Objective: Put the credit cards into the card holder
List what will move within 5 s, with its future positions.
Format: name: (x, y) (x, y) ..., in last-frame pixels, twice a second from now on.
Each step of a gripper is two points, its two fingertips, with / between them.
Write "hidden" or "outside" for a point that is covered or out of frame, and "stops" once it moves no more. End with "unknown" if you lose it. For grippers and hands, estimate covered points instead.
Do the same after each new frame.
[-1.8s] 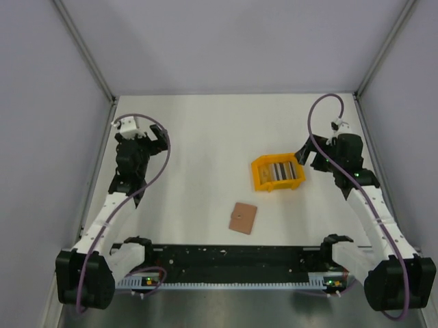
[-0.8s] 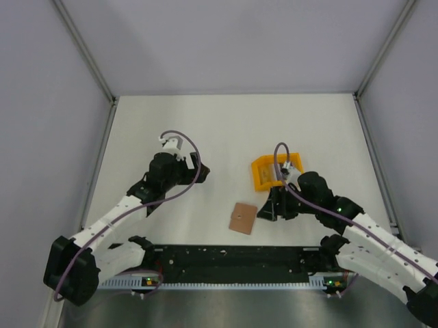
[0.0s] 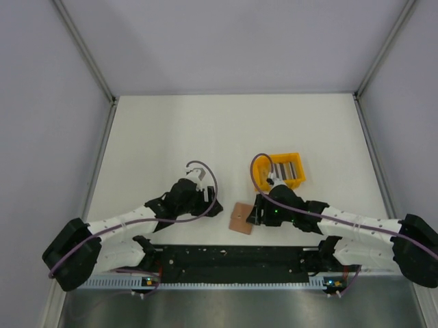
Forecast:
brown leather card holder: (243, 218) (239, 217) (232, 215) (231, 215) (230, 212) (227, 206) (227, 203) stops
robot's left gripper: (206, 206)/(222, 207) (207, 209)/(222, 211) (199, 204)/(216, 205) (205, 199)/(222, 203) (211, 204)/(226, 209) (211, 207)/(222, 210) (201, 199)/(219, 202) (201, 194)/(219, 198) (210, 201)/(218, 203) (214, 200)/(214, 200) (214, 200)/(214, 200)
robot's right gripper: (247, 220)/(258, 221) (243, 217)/(250, 217) (227, 198)/(237, 196) (246, 226)/(255, 226) (232, 220)/(241, 222) (227, 198)/(237, 199) (229, 192)/(239, 191) (225, 204)/(232, 205) (223, 206)/(228, 207) (221, 206)/(224, 207) (221, 208)/(221, 208)

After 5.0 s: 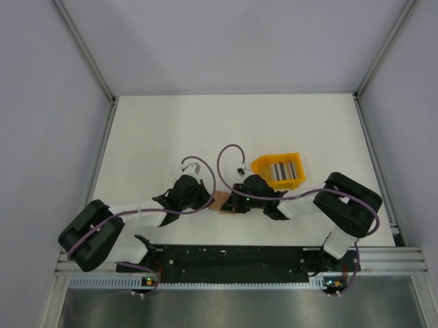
robot's left gripper: (214, 200)/(214, 200) (216, 200)/(216, 200) (210, 200)/(216, 200) (205, 183)/(221, 184) (213, 185)/(227, 186) (214, 197)/(224, 197) (203, 206)/(215, 205) (199, 171)/(219, 171) (197, 169)/(217, 169) stops
robot's right gripper: (221, 208)/(221, 208) (220, 213)/(220, 213) (228, 224)/(233, 220) (238, 208)/(249, 209) (226, 213)/(236, 217) (228, 197)/(238, 201) (228, 190)/(241, 191) (275, 161)/(291, 166) (286, 169)/(302, 171) (274, 163)/(290, 163) (272, 170)/(288, 167)

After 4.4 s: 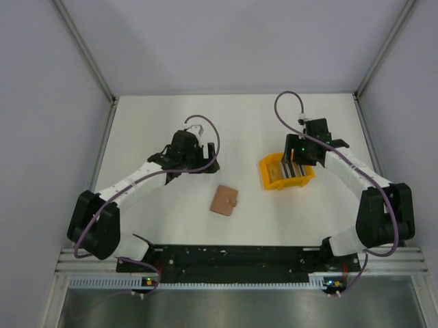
yellow bin with cards: (286, 169) (286, 170) (288, 170) (290, 169) (288, 170) (282, 172) (279, 174) (275, 176) (273, 177) stops
robot's right gripper: (282, 161)/(297, 162) (273, 168)/(289, 166) (276, 169)/(289, 166) (282, 167)/(284, 166) (279, 166)/(279, 166) (272, 170)/(273, 170) (266, 172)/(268, 172) (261, 175)/(263, 174) (259, 179)/(260, 179) (257, 180)/(257, 180) (262, 170)/(262, 170)

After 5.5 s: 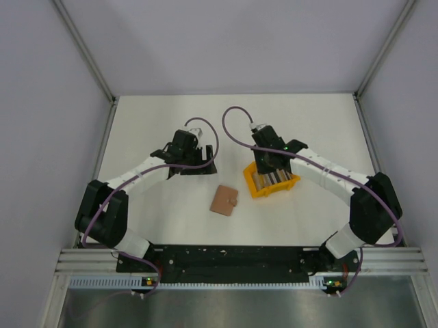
yellow bin with cards: (271, 177) (271, 177) (271, 177) (270, 177) (275, 175) (278, 175) (278, 175) (278, 175) (279, 175) (281, 174) (283, 173)
robot's left gripper: (197, 172)/(215, 171) (209, 170)/(225, 170) (214, 173)/(230, 172) (218, 173)/(233, 172) stops
robot's right gripper: (260, 170)/(260, 170) (254, 176)/(262, 173) (257, 172)/(267, 170) (259, 176)/(268, 173) (265, 171)/(266, 171) (266, 171)/(266, 171) (267, 170)/(270, 169) (264, 175)/(275, 171) (270, 173)/(275, 171) (274, 171)/(275, 170) (274, 169)/(274, 169)

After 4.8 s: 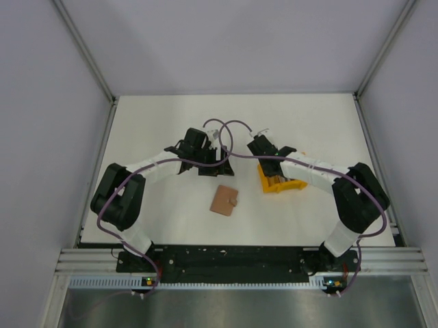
yellow bin with cards: (283, 173) (284, 172) (285, 172) (285, 173) (284, 174) (282, 175) (279, 175) (278, 176) (276, 176) (271, 177) (270, 177)
robot's right gripper: (274, 169)/(275, 169) (271, 169)/(271, 169) (265, 175)/(269, 174) (263, 177)/(269, 176) (263, 176)/(266, 176) (263, 175)/(265, 175) (264, 175)/(264, 175) (260, 176)/(261, 176) (259, 176)/(260, 176) (257, 177)/(258, 177) (256, 178)/(257, 179)

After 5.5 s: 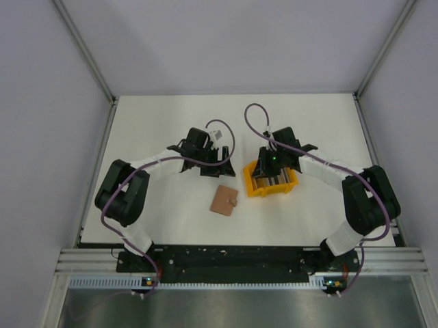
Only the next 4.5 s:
yellow bin with cards: (270, 177) (270, 177) (268, 178) (266, 178) (264, 179) (261, 180) stops
robot's left gripper: (219, 175)/(234, 174) (219, 175)/(234, 174) (219, 175)/(234, 174) (220, 175)/(235, 174) (220, 175)/(235, 174) (221, 176)/(235, 175) (221, 177)/(236, 175) (227, 179)/(236, 178) stops
robot's right gripper: (253, 176)/(254, 176) (252, 177)/(252, 177) (249, 177)/(250, 177) (251, 176)/(251, 176) (250, 176)/(250, 176) (247, 177)/(247, 177) stops

